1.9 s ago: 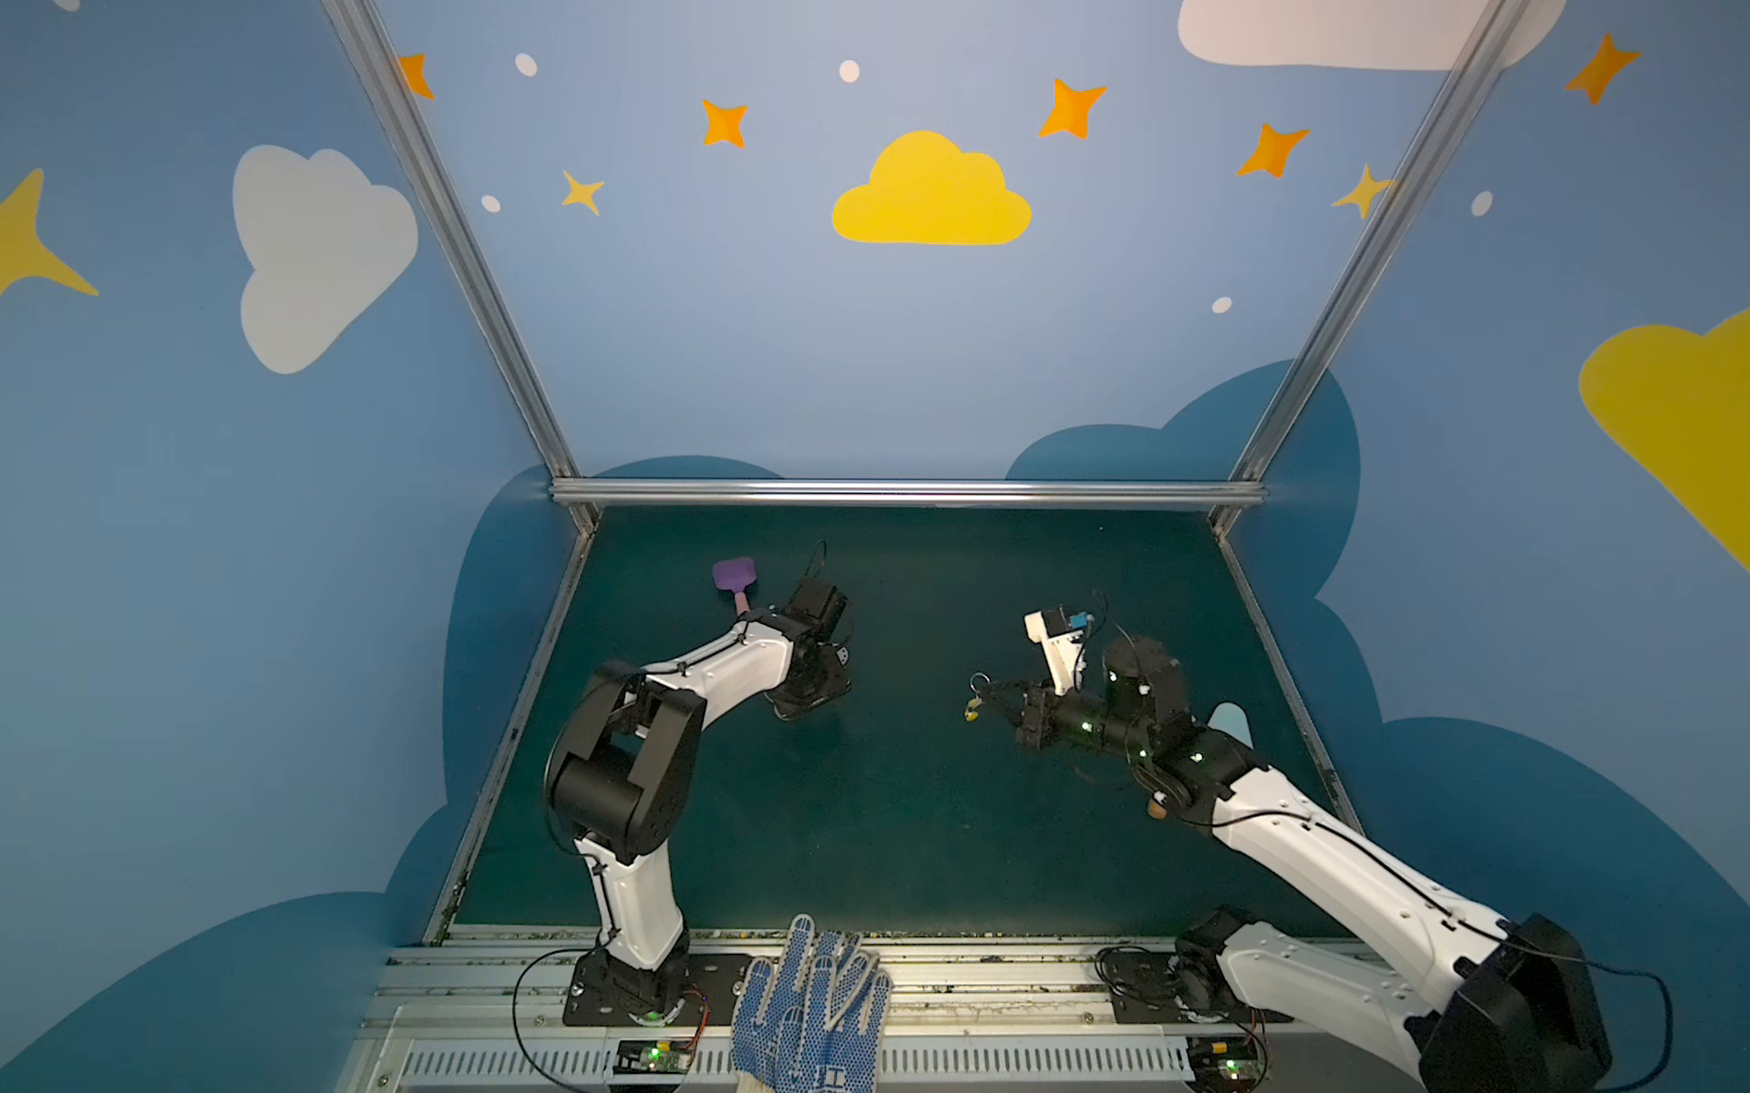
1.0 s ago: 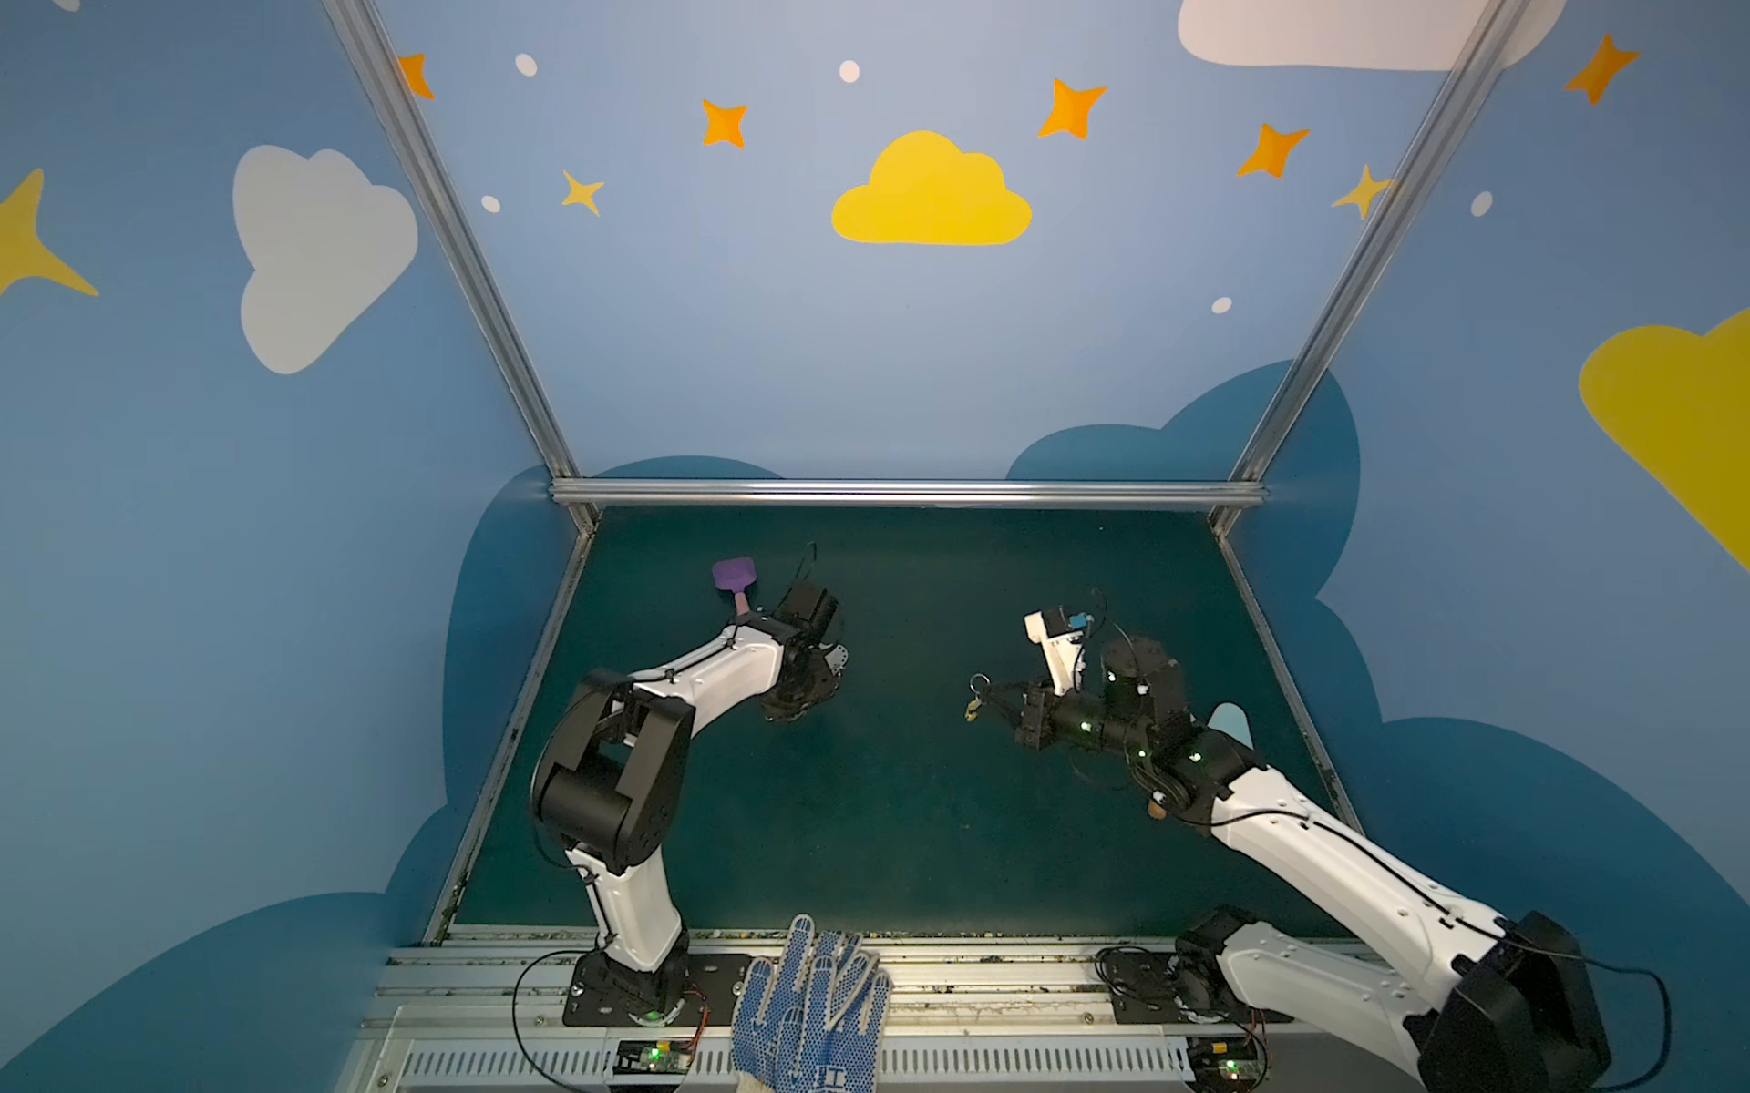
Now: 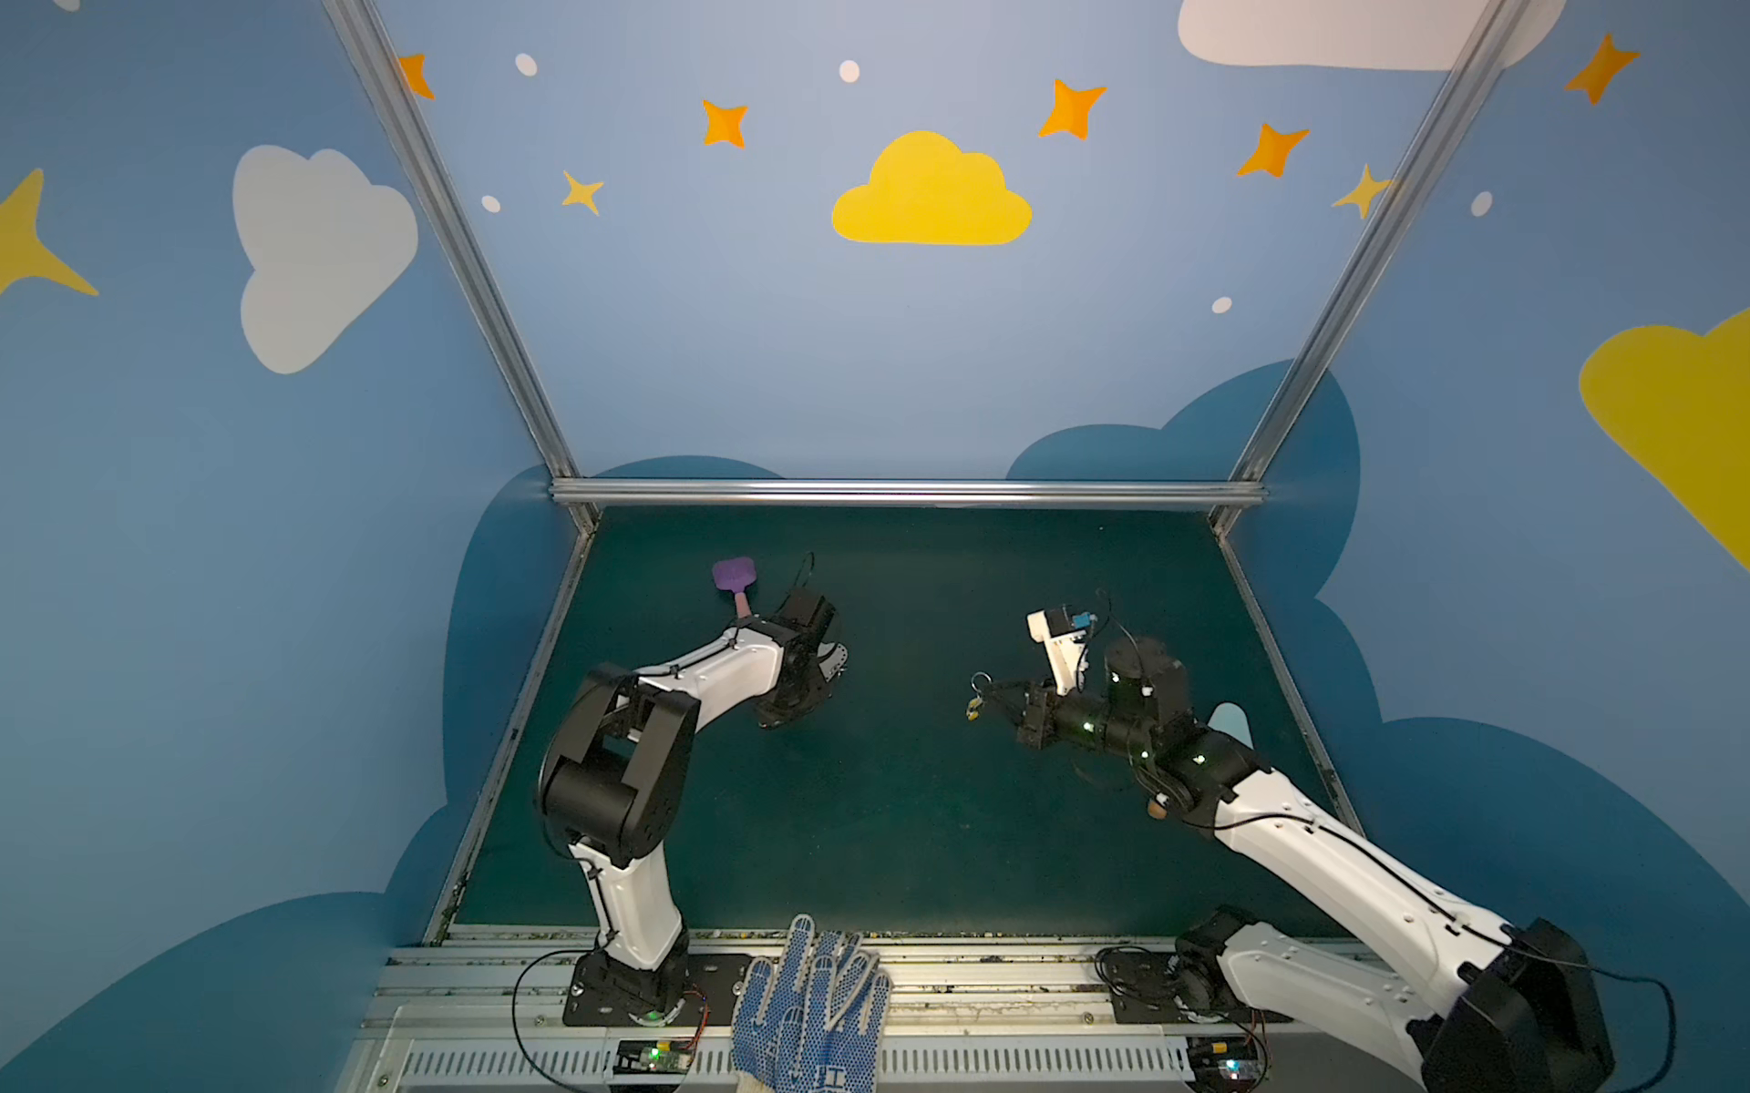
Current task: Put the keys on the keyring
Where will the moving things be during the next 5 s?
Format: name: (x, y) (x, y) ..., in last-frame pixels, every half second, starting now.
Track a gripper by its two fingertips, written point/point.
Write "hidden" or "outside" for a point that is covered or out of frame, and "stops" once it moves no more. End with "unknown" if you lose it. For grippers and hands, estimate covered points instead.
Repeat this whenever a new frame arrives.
yellow-capped key with ring: (976, 700) (979, 713) (982, 727) (962, 760) (943, 770) (937, 753) (961, 708) (970, 704) (927, 736) (924, 752) (932, 762)
flat metal keyring holder: (812, 680) (844, 694) (875, 708) stops
left gripper: (782, 719)/(809, 700) (827, 725)/(846, 712) (872, 732)/(883, 724) (870, 741)/(881, 732) (872, 741)/(883, 732) (873, 738)/(884, 729) (875, 731)/(885, 720) stops
right gripper: (990, 686)/(987, 691) (993, 700)/(990, 705) (995, 713)/(993, 719) (974, 746)/(972, 751) (953, 756)/(950, 761) (947, 739)/(945, 745) (974, 692)/(973, 700) (979, 687)/(979, 696) (939, 715)/(939, 723) (927, 730)/(928, 738) (923, 741)/(926, 749)

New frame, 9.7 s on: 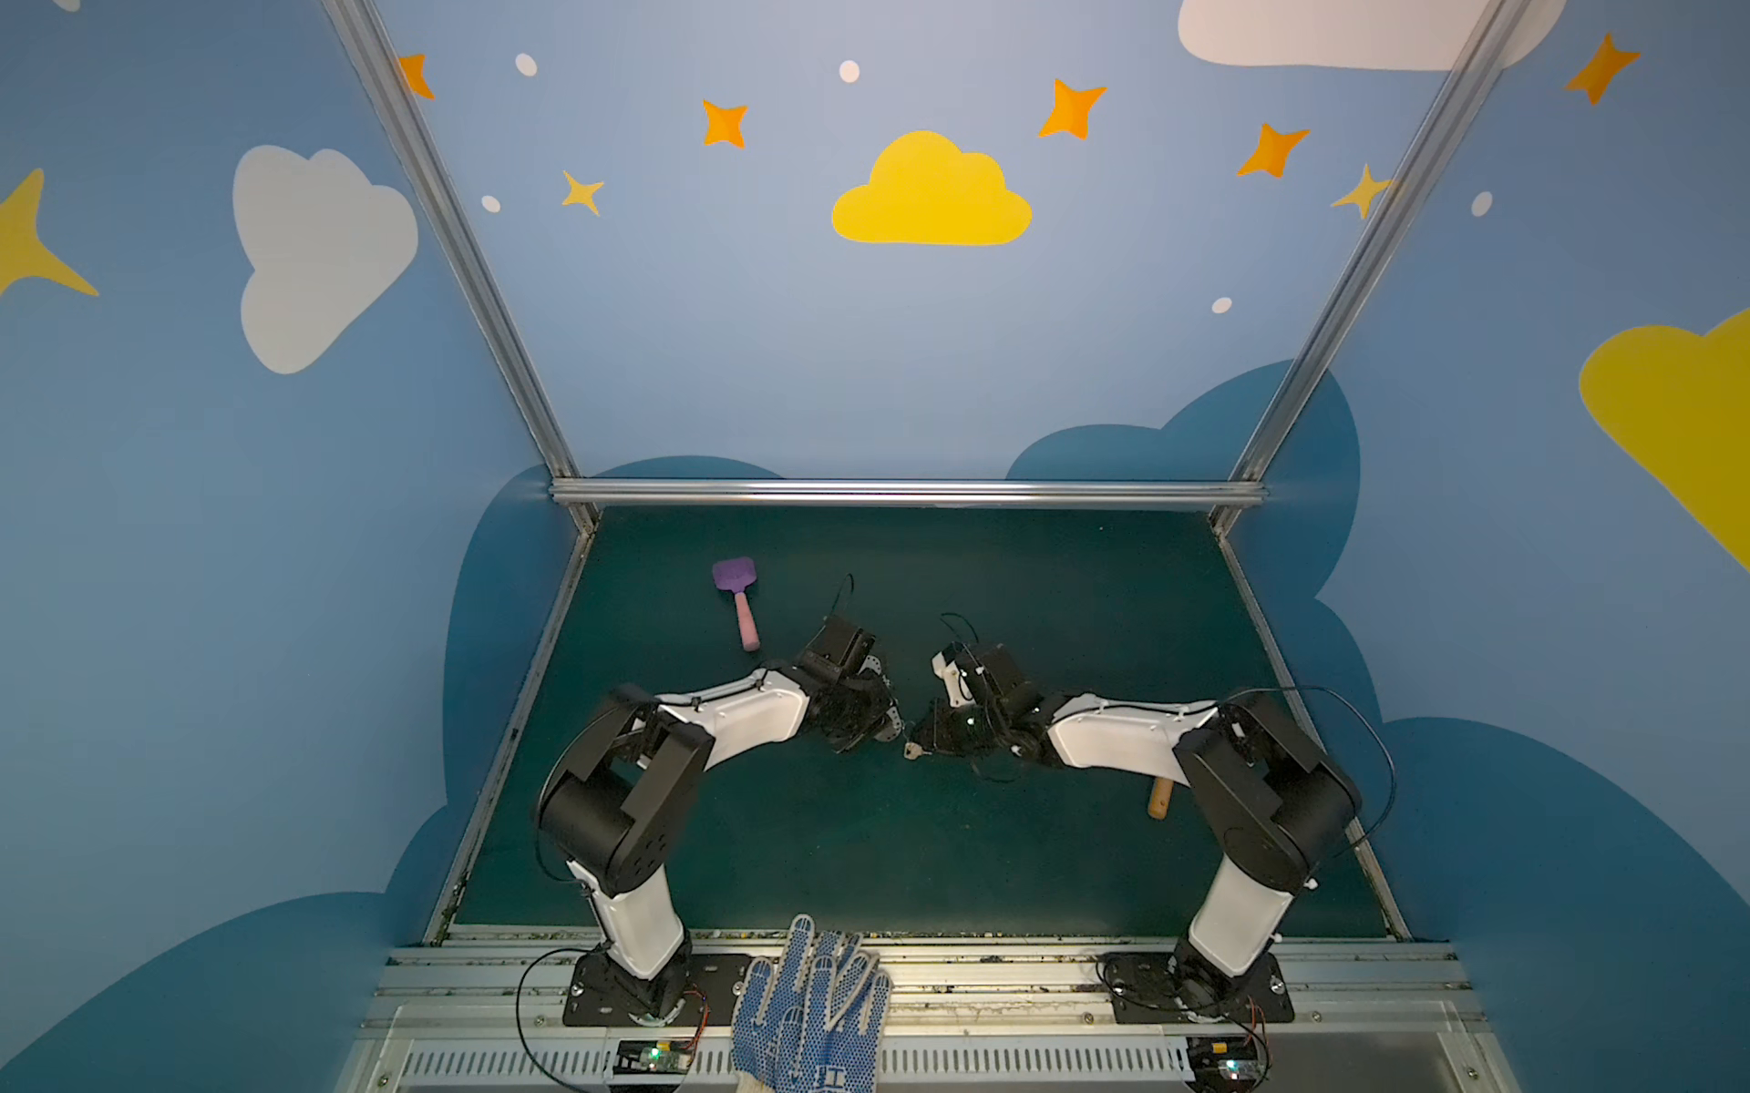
yellow-capped key with ring: (913, 749) (914, 749) (916, 751) (918, 751) (917, 750) (914, 751) (906, 747) (908, 738) (910, 743) (915, 756) (947, 765)
right gripper: (908, 732)/(911, 741) (908, 732)/(911, 741) (911, 732)/(914, 741) (913, 732)/(916, 741) (913, 730)/(916, 739) (908, 733)/(911, 741) (901, 732)/(904, 741) (908, 721)/(911, 730) (907, 723)/(910, 731) (914, 731)/(917, 739) (953, 738)/(955, 747)

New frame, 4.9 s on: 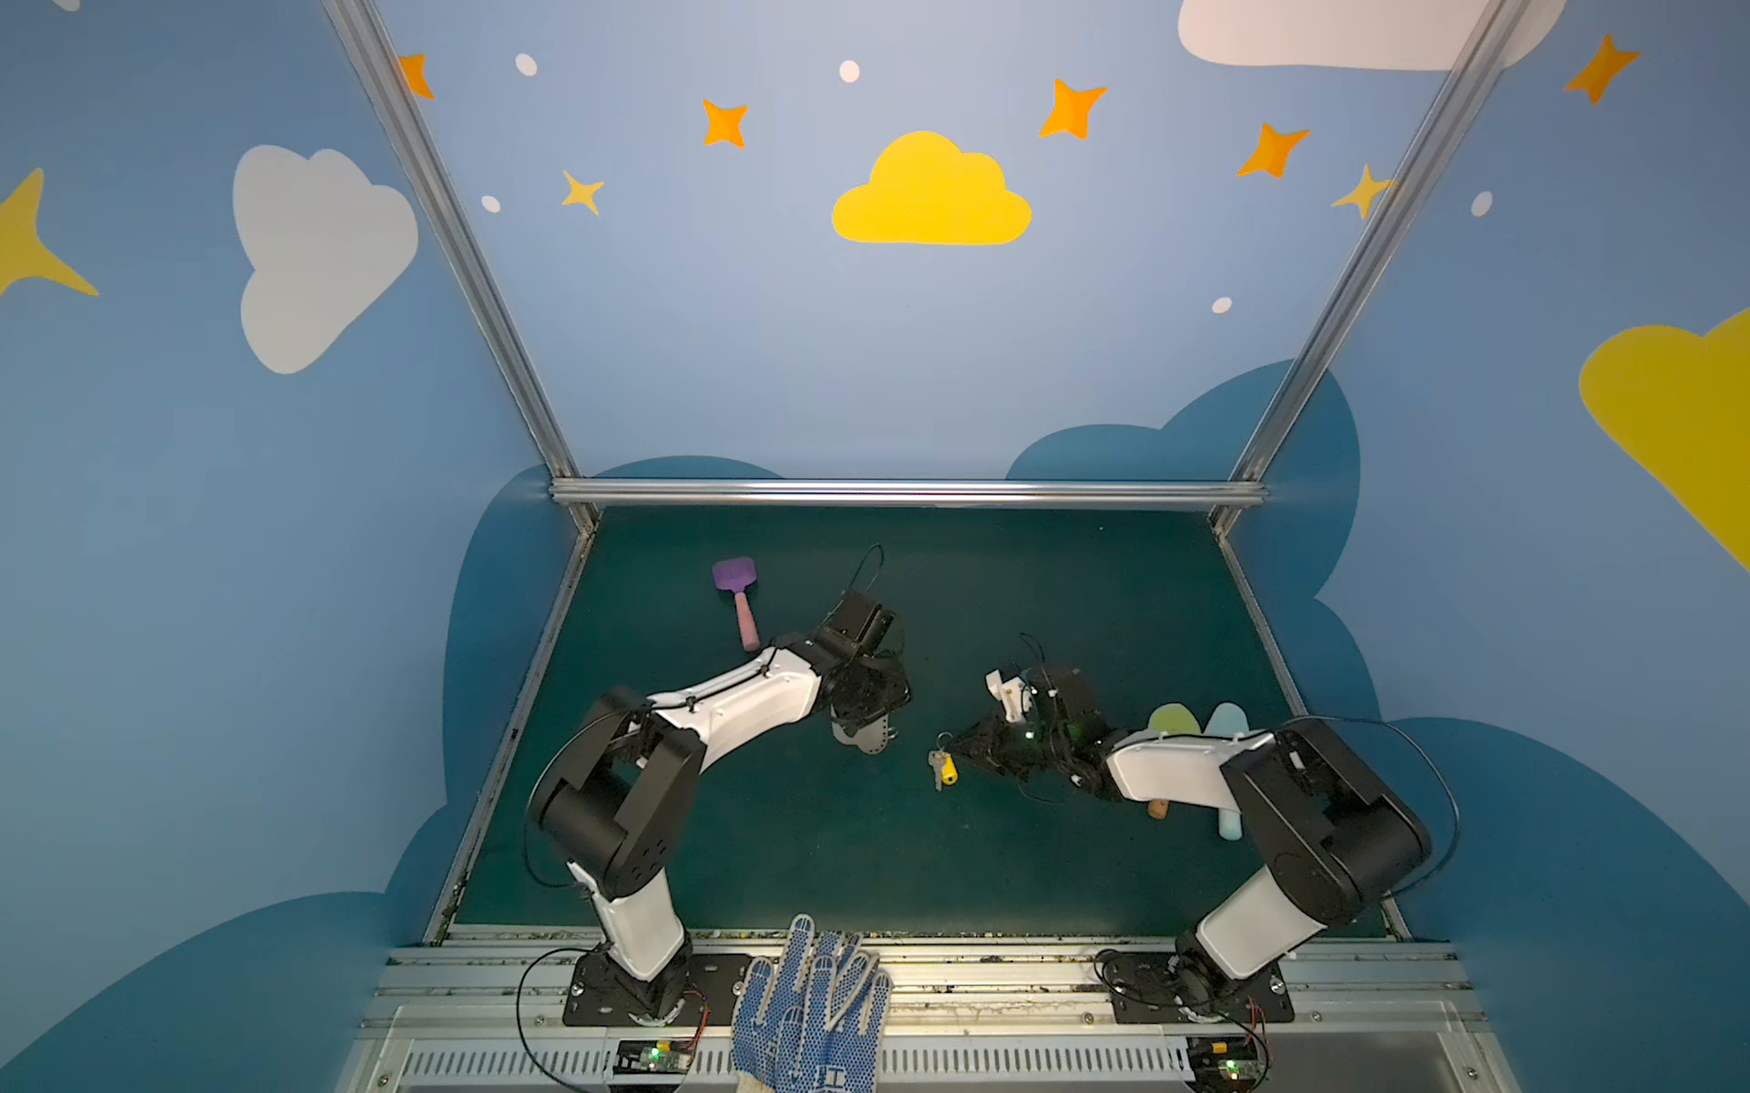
yellow-capped key with ring: (943, 765) (960, 765) (964, 765) (964, 764) (962, 762) (943, 766) (913, 746) (907, 744) stops
right gripper: (949, 738)/(951, 746) (968, 741)/(971, 749) (970, 738)/(973, 746) (967, 738)/(970, 746) (962, 738)/(965, 746) (937, 740)/(940, 748) (908, 724)/(911, 732) (900, 724)/(903, 732) stops

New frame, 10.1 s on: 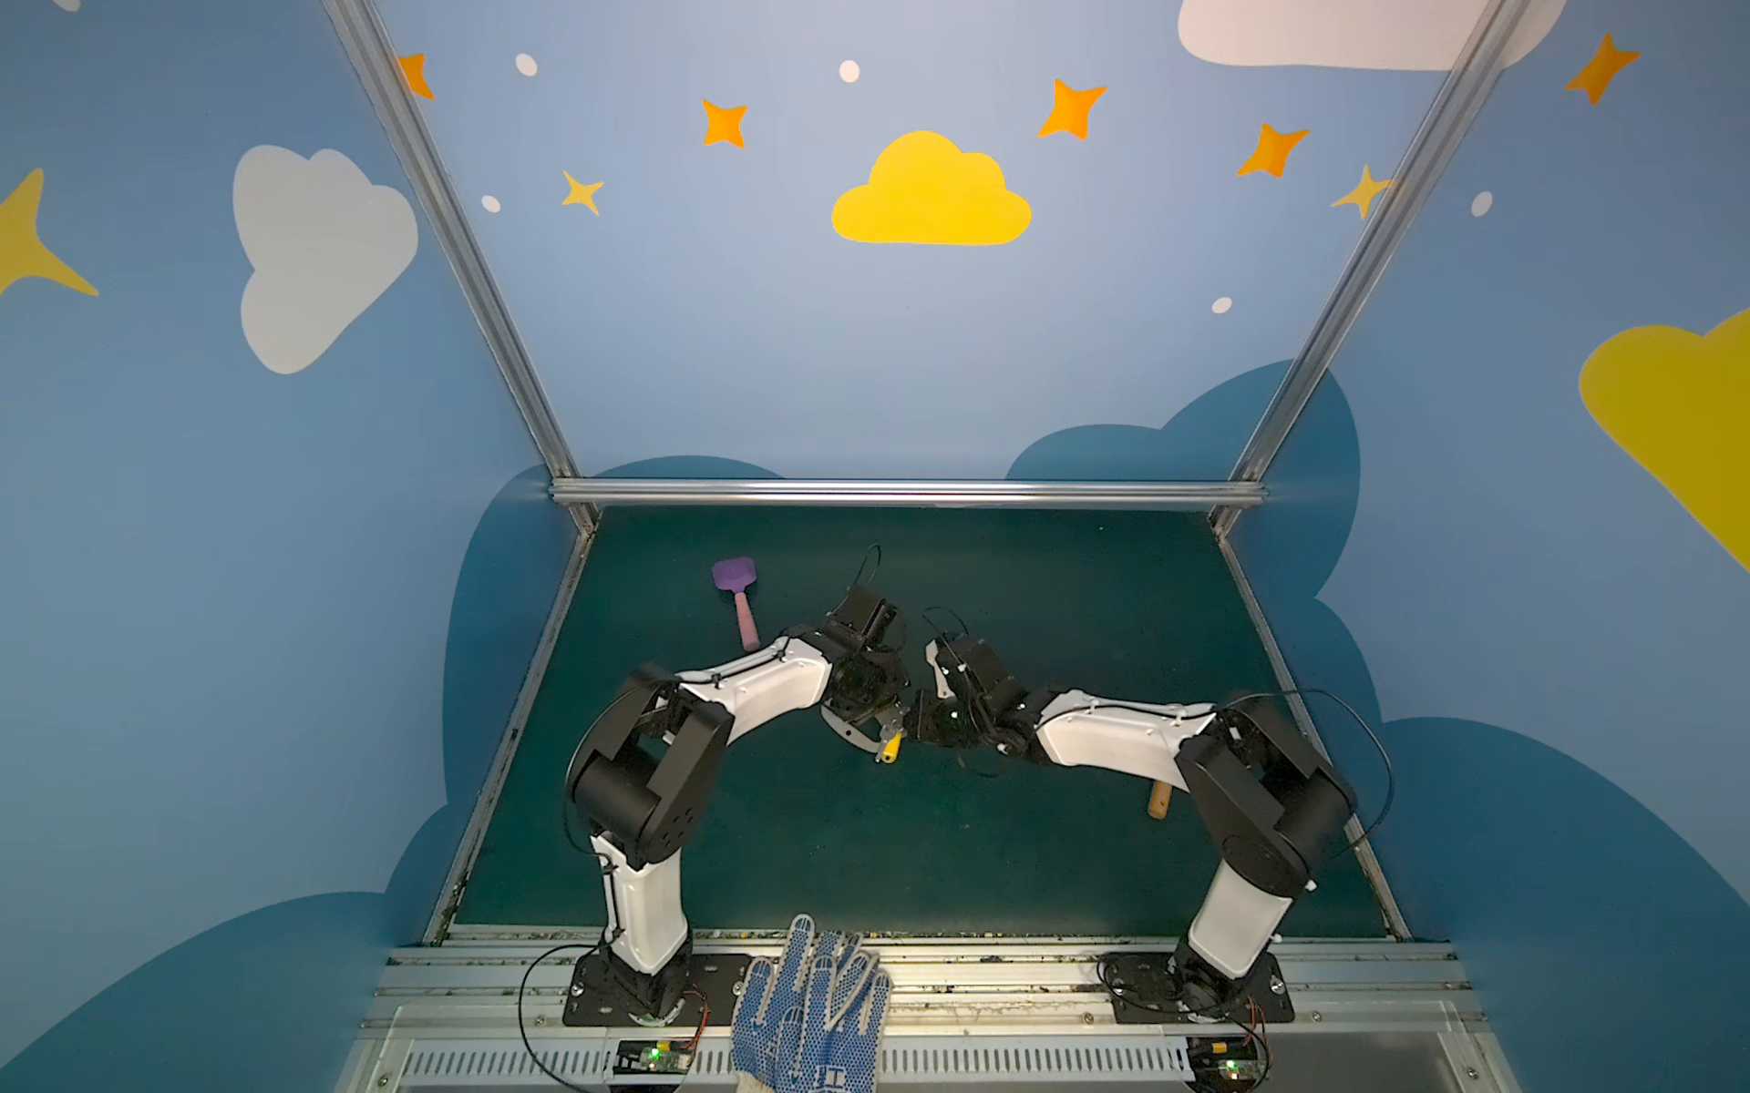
yellow-capped key with ring: (891, 743) (900, 741) (891, 746) (891, 749) (897, 748) (903, 747) (902, 749) (903, 751) (909, 750) (931, 742) (932, 741)
right gripper: (900, 719)/(905, 730) (908, 716)/(911, 727) (905, 719)/(908, 727) (908, 719)/(911, 727) (915, 712)/(919, 721) (924, 705)/(929, 715) (905, 749)/(913, 760) (899, 747)/(907, 760) (902, 749)/(908, 758) (930, 737)/(935, 748) (946, 721)/(954, 738)

